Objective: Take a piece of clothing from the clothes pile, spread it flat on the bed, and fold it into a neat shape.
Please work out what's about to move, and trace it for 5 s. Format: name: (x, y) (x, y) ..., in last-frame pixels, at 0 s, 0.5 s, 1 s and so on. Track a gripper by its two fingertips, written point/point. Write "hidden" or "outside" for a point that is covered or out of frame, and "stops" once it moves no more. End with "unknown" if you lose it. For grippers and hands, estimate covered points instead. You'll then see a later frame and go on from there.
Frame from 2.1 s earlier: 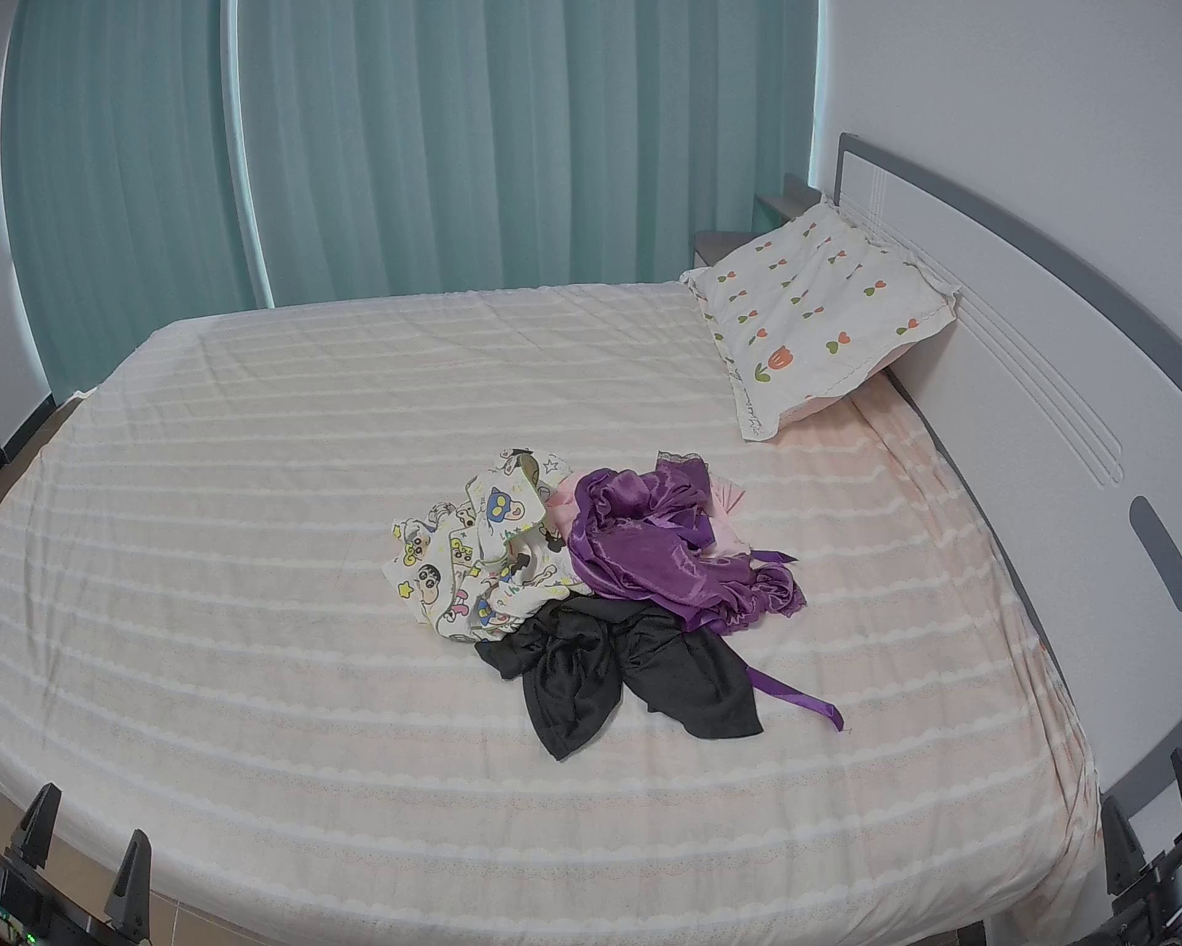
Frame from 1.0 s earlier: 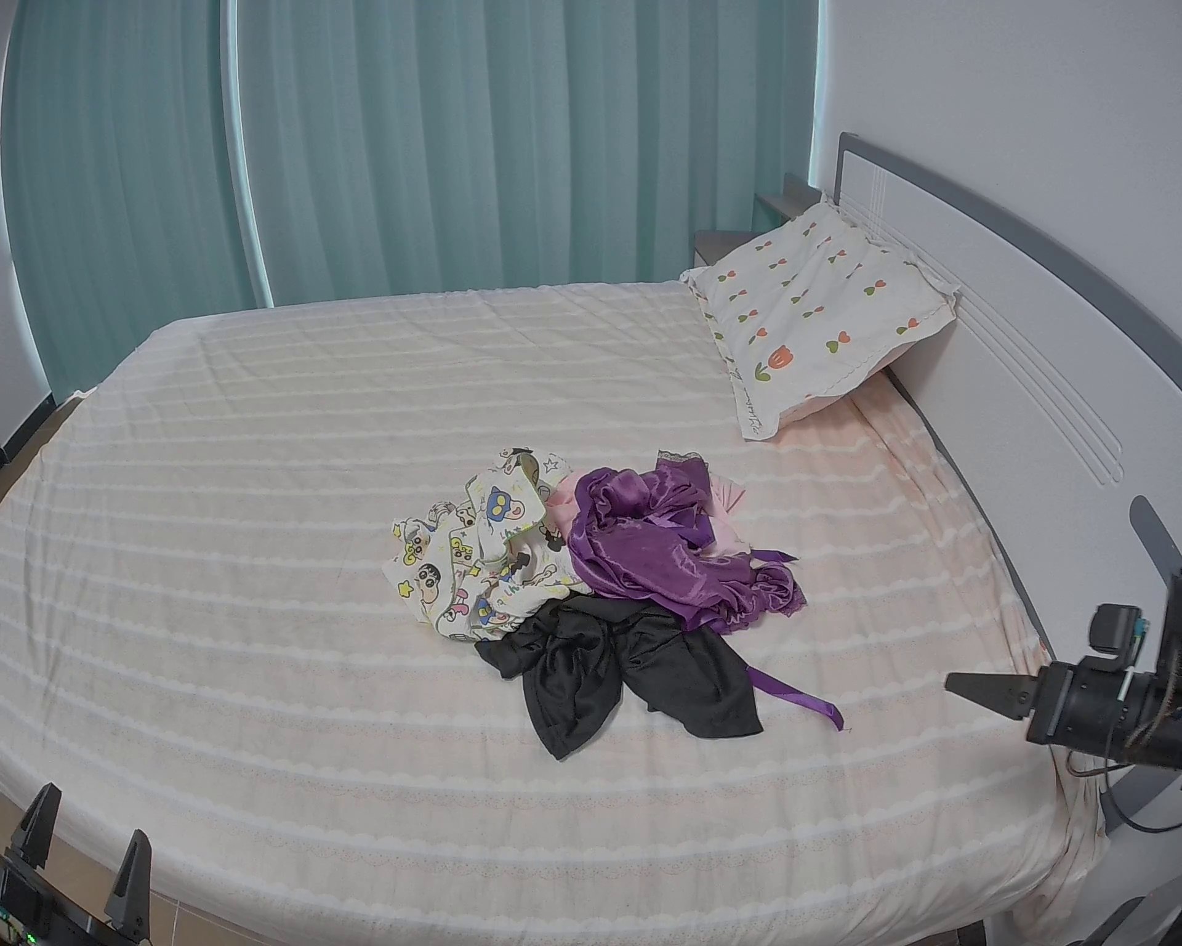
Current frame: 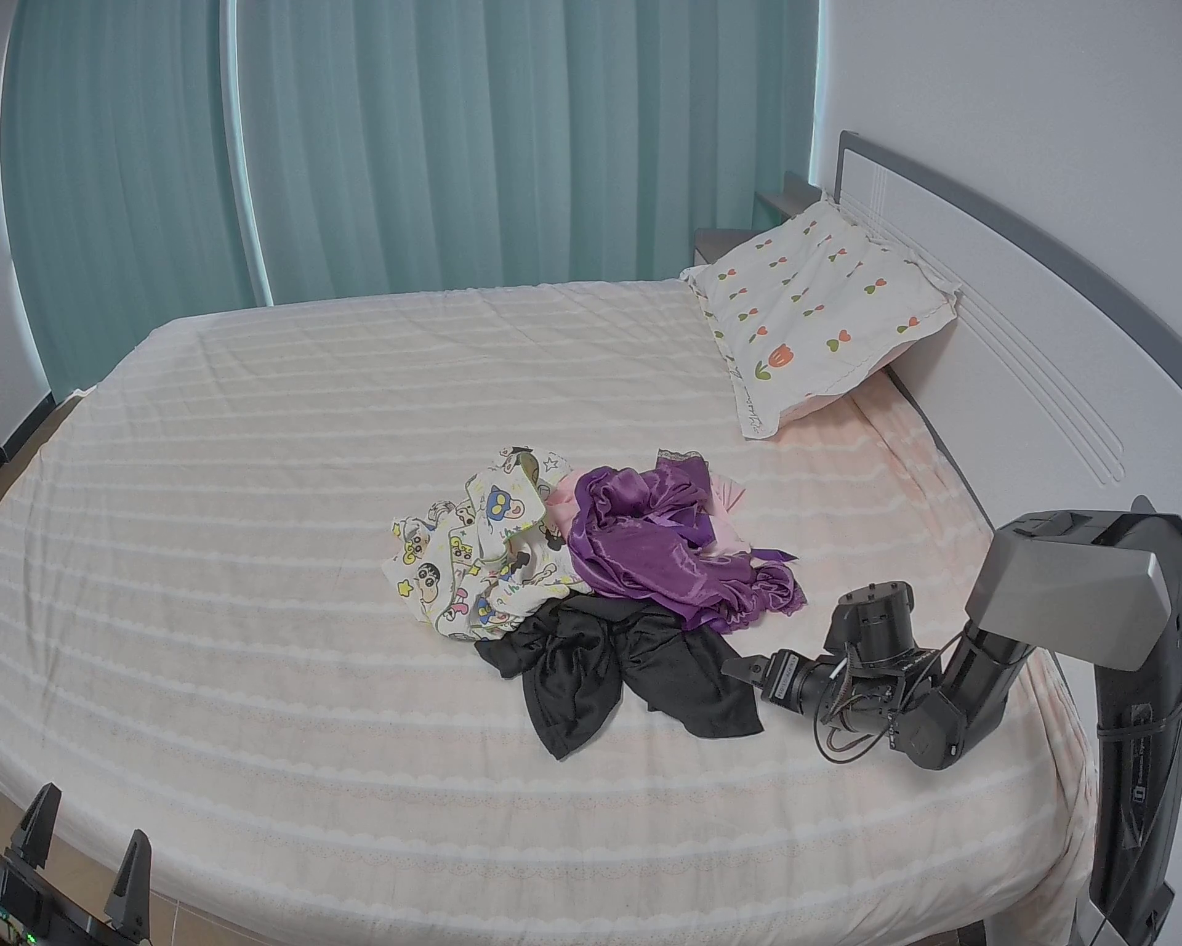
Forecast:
black T-shirt: (622, 661) (622, 661) (622, 661) (631, 666) (648, 680) (657, 685) stops
robot's left gripper: (55, 788)/(139, 832) (55, 788)/(139, 832) (56, 788)/(139, 832) (55, 787)/(139, 832) (57, 787)/(142, 834) outside/(32, 748) (143, 714)/(215, 771) (294, 747)/(376, 759) (445, 724)/(533, 700) (510, 714)/(592, 689) (534, 715)/(609, 693)
robot's right gripper: (729, 665)/(790, 693) (687, 664)/(753, 689) (697, 687)/(706, 690) (730, 701)/(734, 704) (786, 729)/(789, 731) (802, 757)/(805, 759) (812, 750)/(814, 752) (818, 744)/(821, 746) stops

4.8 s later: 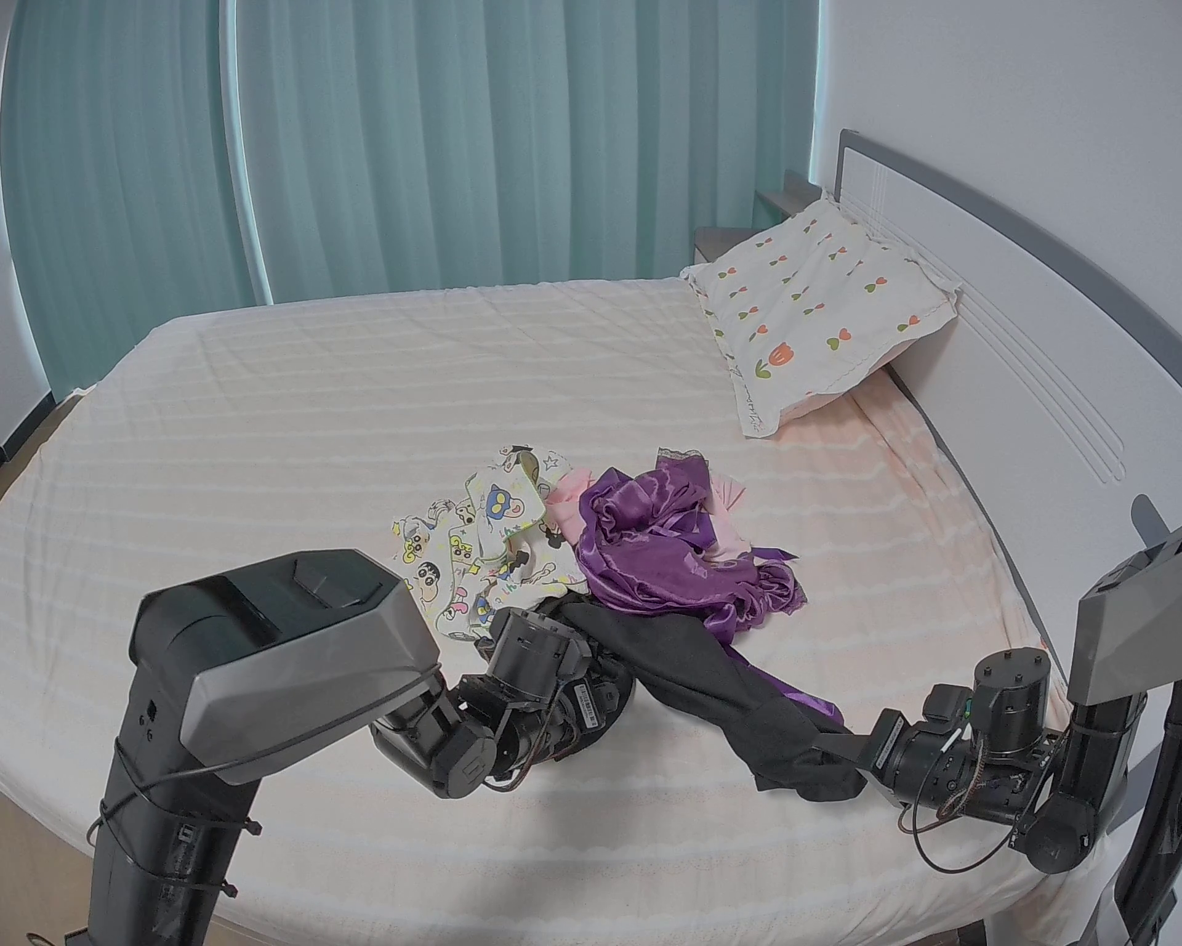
black T-shirt: (663, 685) (663, 685) (665, 665) (645, 582) (637, 676) (630, 708) (626, 685) (627, 680) (627, 679) (623, 687) (615, 695)
robot's left gripper: (528, 714)/(609, 691) (558, 711)/(564, 708) (503, 645)/(508, 642) (387, 441)/(391, 433) (400, 549)/(403, 542) (415, 643)/(420, 639) (413, 642)/(417, 636) (402, 621)/(405, 615) stops
robot's right gripper: (819, 739)/(822, 741) (818, 739)/(821, 741) (818, 672)/(820, 675) (927, 299)/(926, 304) (864, 505)/(864, 509) (829, 568)/(830, 572) (826, 571)/(827, 574) (827, 568)/(828, 571) (831, 560)/(832, 564) stops

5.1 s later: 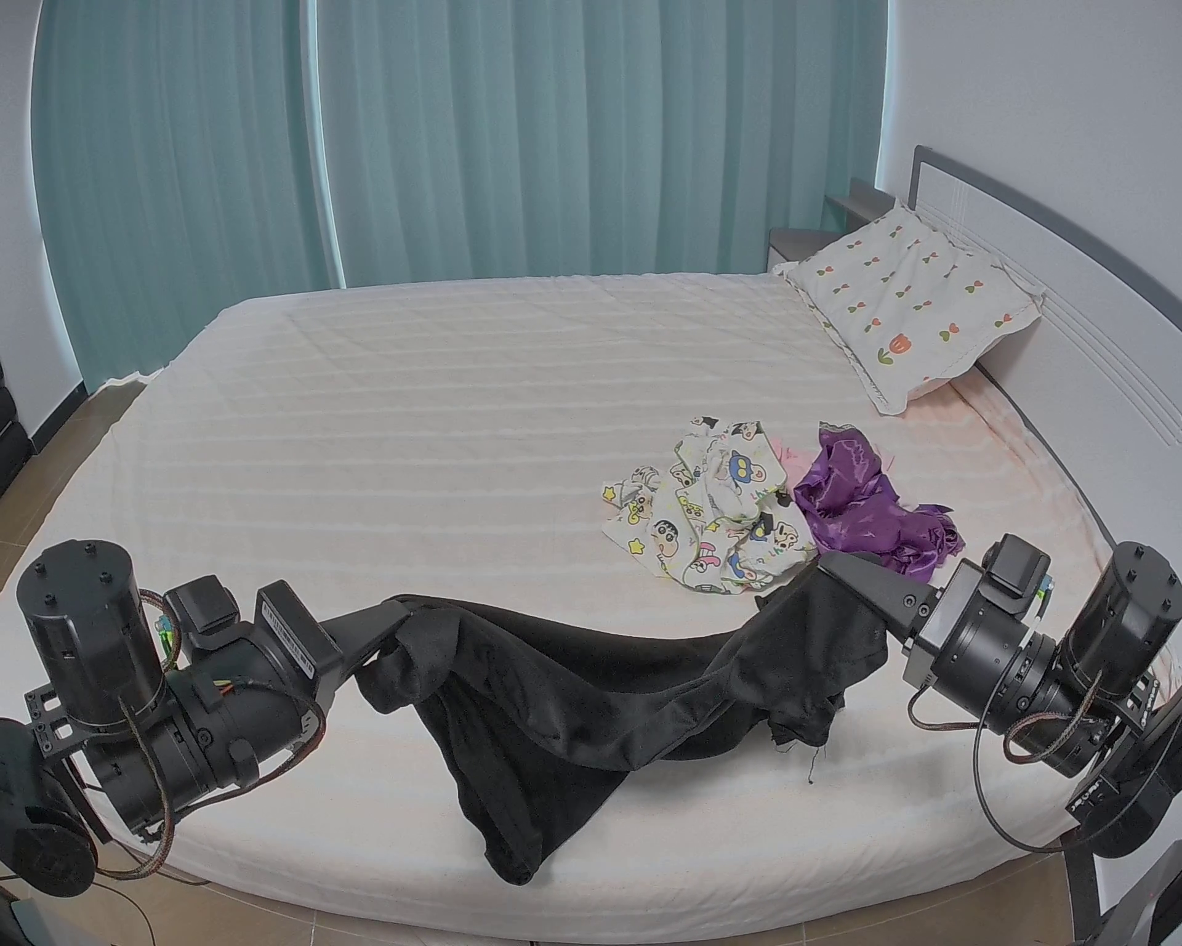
black T-shirt: (613, 697) (617, 698) (619, 701) (625, 699) (639, 687) (671, 647) (686, 617) (668, 612) (663, 629) (670, 673) (667, 724)
robot's left gripper: (398, 618)/(401, 612) (394, 614)/(397, 608) (391, 611)/(394, 605) (394, 615)/(396, 609) (392, 610)/(394, 604) (359, 571)/(361, 564) (316, 501)/(318, 493) (369, 518)/(372, 512) (392, 490)/(396, 484) (421, 514)/(425, 509) (395, 573)/(445, 509)
robot's right gripper: (829, 557)/(830, 560) (829, 556)/(829, 559) (833, 555)/(833, 559) (846, 547)/(847, 550) (872, 551)/(873, 553) (965, 428)/(963, 432) (987, 126)/(986, 132) (861, 248)/(863, 253) (829, 252)/(831, 257) (786, 299)/(789, 303) (736, 386)/(782, 433)

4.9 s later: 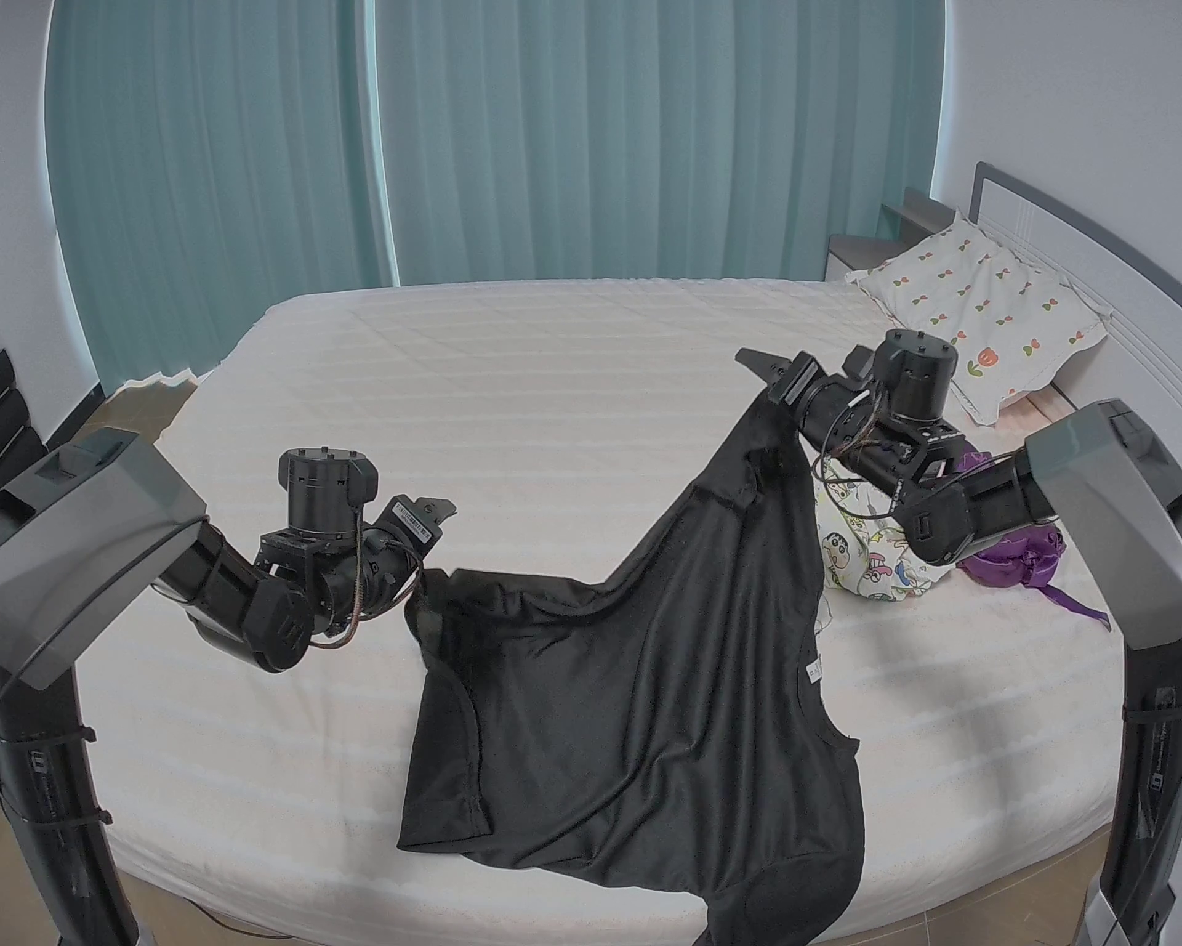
black T-shirt: (670, 721) (652, 735) (652, 735) (652, 735) (652, 735) (652, 735) (643, 739) (627, 745) (617, 755) stops
robot's left gripper: (407, 565)/(449, 511) (372, 595)/(424, 535) (360, 667)/(416, 605) (372, 763)/(435, 705) (385, 797)/(464, 764) (402, 821)/(497, 818) (309, 831)/(402, 834) (231, 851)/(318, 848) (234, 903)/(324, 906) (245, 887)/(333, 882) (324, 750)/(393, 695)
robot's right gripper: (743, 357)/(773, 391) (764, 500)/(819, 544) (788, 508)/(839, 562) (836, 629)/(888, 678) (873, 675)/(916, 723) (875, 679)/(917, 725) (875, 685)/(916, 731) (870, 687)/(911, 731) (866, 691)/(908, 735) stops

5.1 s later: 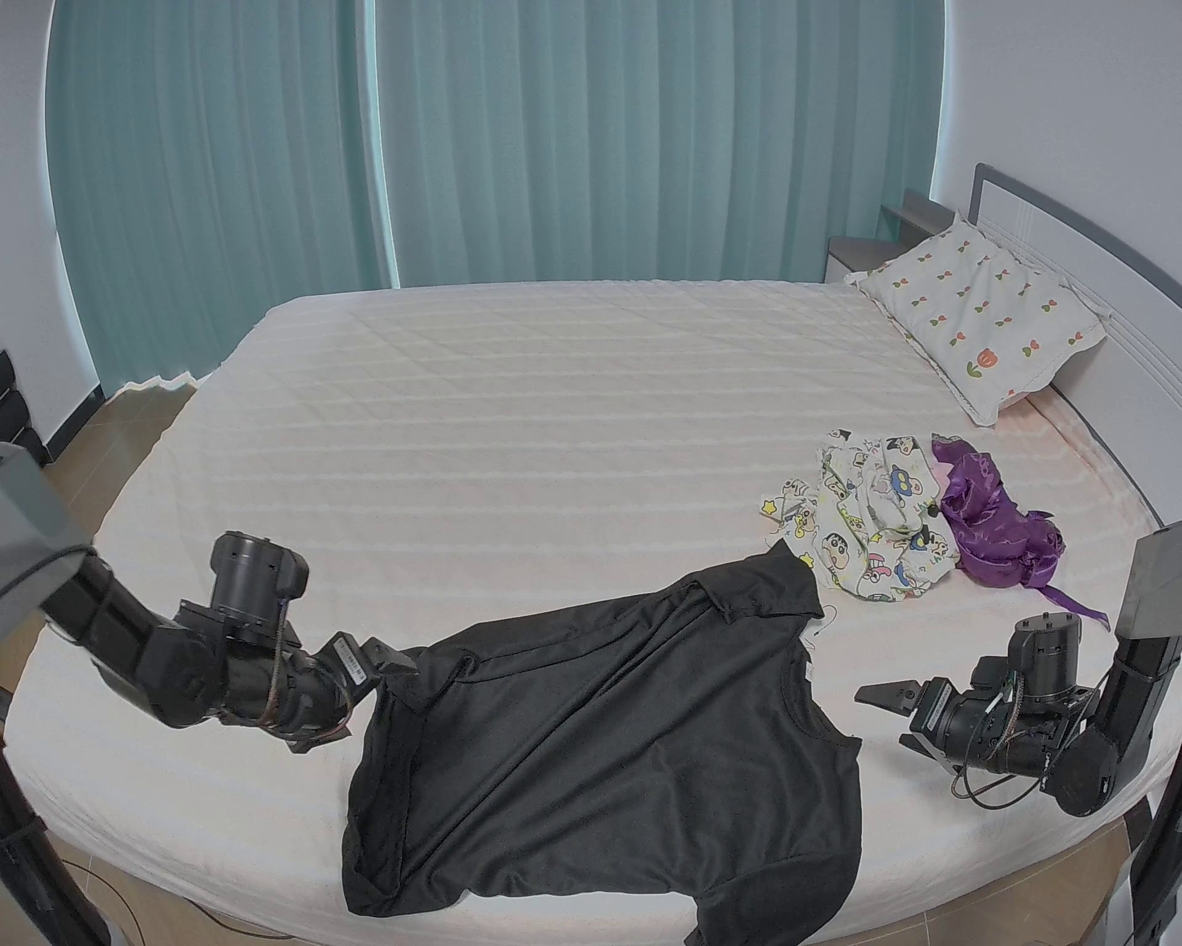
black T-shirt: (615, 758) (615, 758) (615, 758) (615, 758) (608, 748) (598, 741) (595, 741) (595, 741) (595, 741) (595, 741) (597, 751)
robot's left gripper: (346, 731)/(411, 672) (410, 693)/(474, 640) (409, 712)/(474, 664) (426, 681)/(430, 679) (384, 586)/(387, 583) (358, 563)/(364, 555) (347, 579)/(378, 515) (357, 575)/(369, 499) (341, 569)/(340, 487) (339, 576)/(342, 496) (303, 597)/(341, 530)
robot's right gripper: (860, 692)/(902, 736) (853, 683)/(895, 725) (847, 694)/(889, 734) (845, 695)/(887, 734) (841, 696)/(884, 735) (838, 697)/(881, 735) (836, 696)/(879, 734) (840, 674)/(880, 714) stops

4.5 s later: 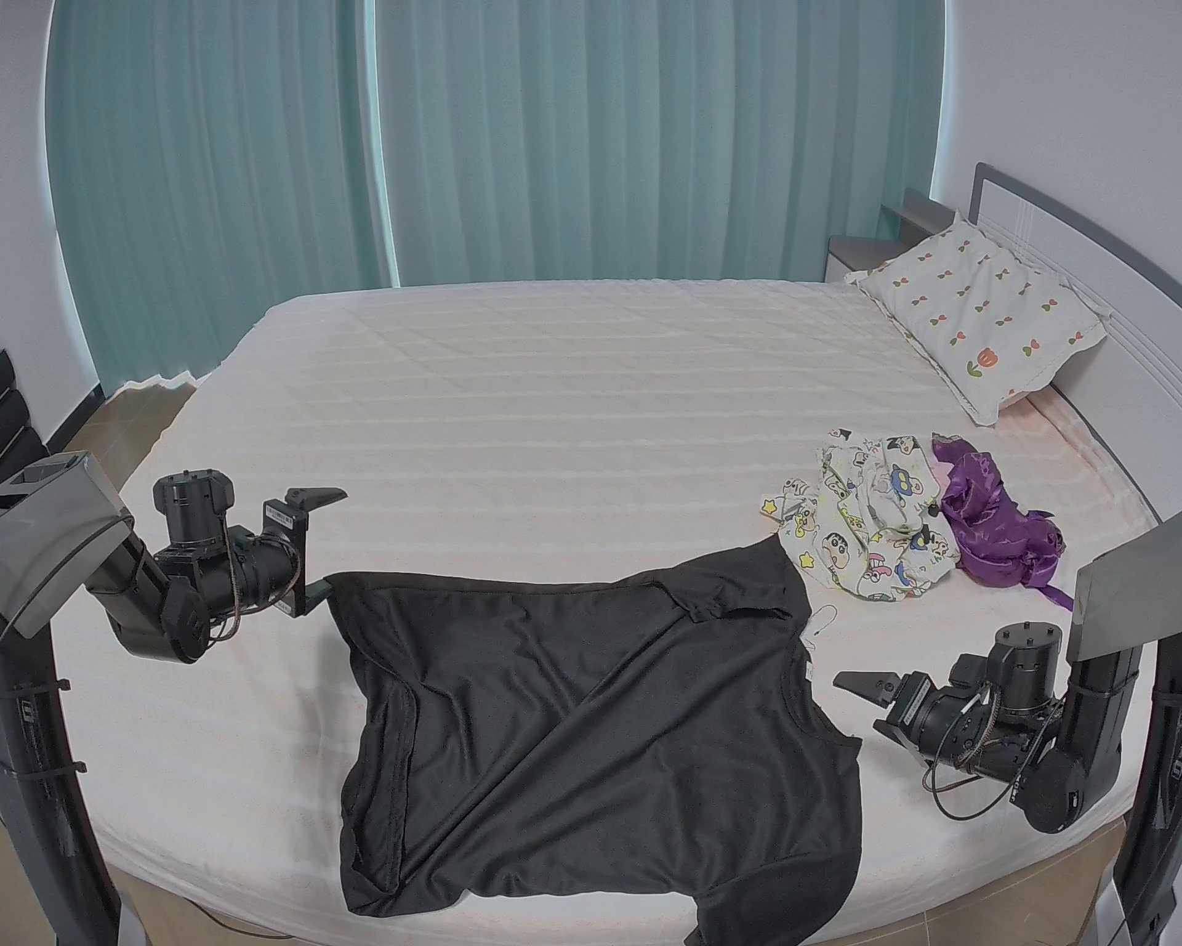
black T-shirt: (595, 741) (597, 751) (598, 761) (600, 771) (601, 777) (601, 783) (602, 789) (606, 778) stops
robot's left gripper: (339, 576)/(342, 496) (303, 597)/(341, 530) (343, 611)/(379, 543) (341, 610)/(373, 540) (343, 630)/(371, 556) (345, 640)/(364, 558) (352, 668)/(369, 587) (353, 676)/(371, 595) stops
robot's right gripper: (839, 677)/(877, 721) (840, 677)/(878, 721) (840, 677)/(878, 721) (840, 676)/(878, 720) (827, 662)/(865, 707) (757, 599)/(804, 652) (720, 601)/(770, 651) (761, 556)/(764, 559) (750, 462)/(763, 476) (733, 430)/(776, 478) (749, 473)/(793, 521)

